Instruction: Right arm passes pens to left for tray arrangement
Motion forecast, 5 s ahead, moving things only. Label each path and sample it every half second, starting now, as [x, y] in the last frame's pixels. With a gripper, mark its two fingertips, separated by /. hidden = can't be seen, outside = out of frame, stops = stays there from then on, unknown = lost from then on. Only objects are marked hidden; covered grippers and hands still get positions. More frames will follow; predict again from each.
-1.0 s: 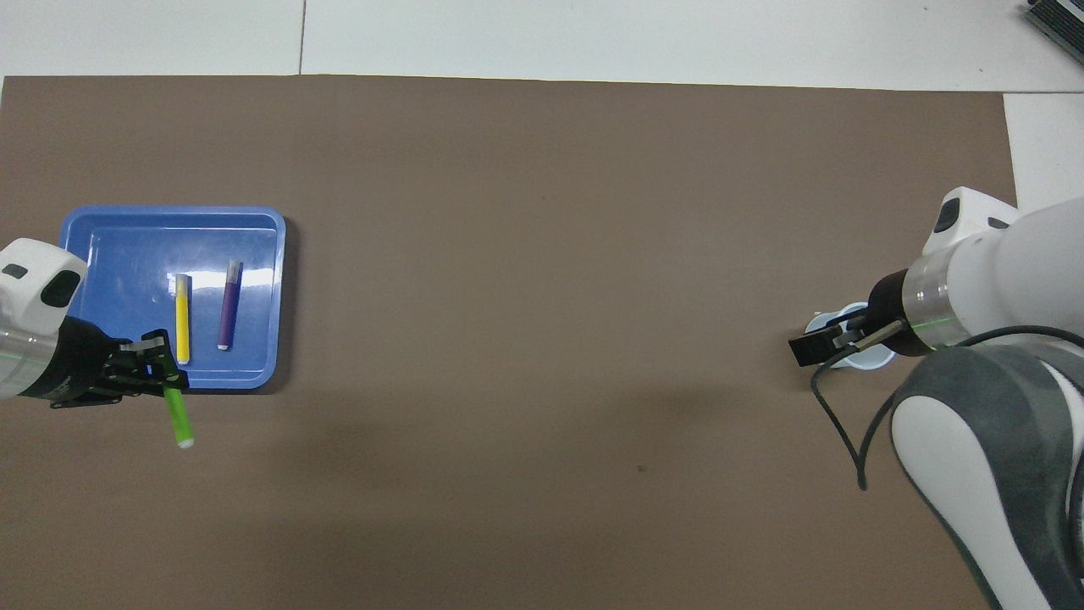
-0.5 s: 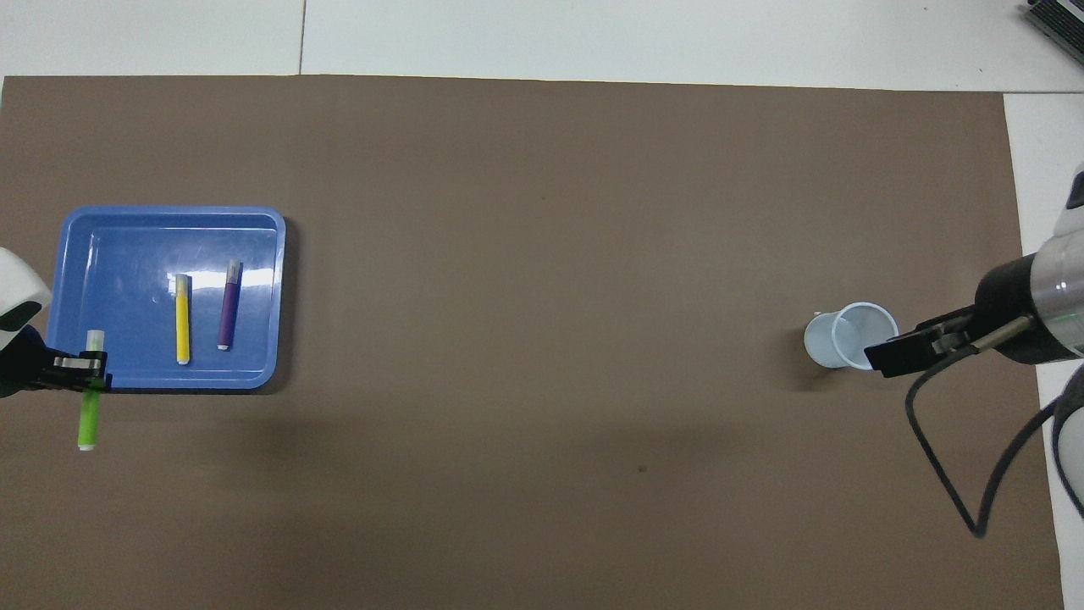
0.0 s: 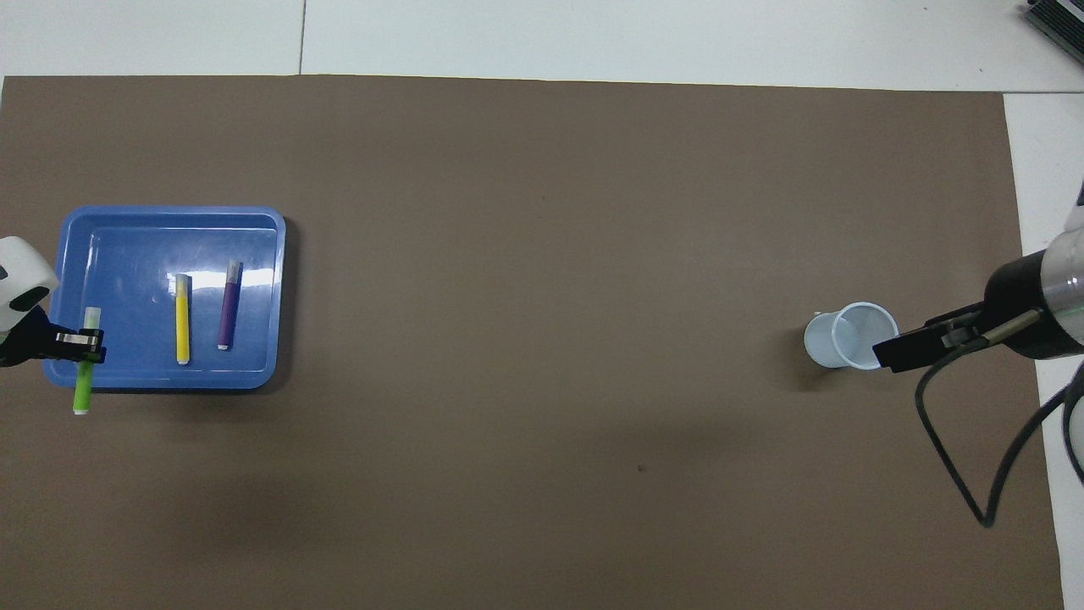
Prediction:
green pen: [86, 361] [116, 342] [132, 330] stops
robot's left gripper: [94, 353]/[80, 353] [120, 334]/[107, 334] [141, 322]/[129, 322] [142, 319]/[131, 318] [159, 315]/[103, 312] [145, 298]/[81, 295] [134, 265]/[63, 261] [134, 232]/[56, 226] [130, 246]/[44, 237] [125, 281]/[31, 275] [116, 331]/[18, 328]
robot's right gripper: [961, 324]/[883, 354] [953, 323]/[876, 354] [964, 288]/[882, 322] [966, 261]/[885, 291] [975, 265]/[894, 293] [985, 287]/[905, 314] stops

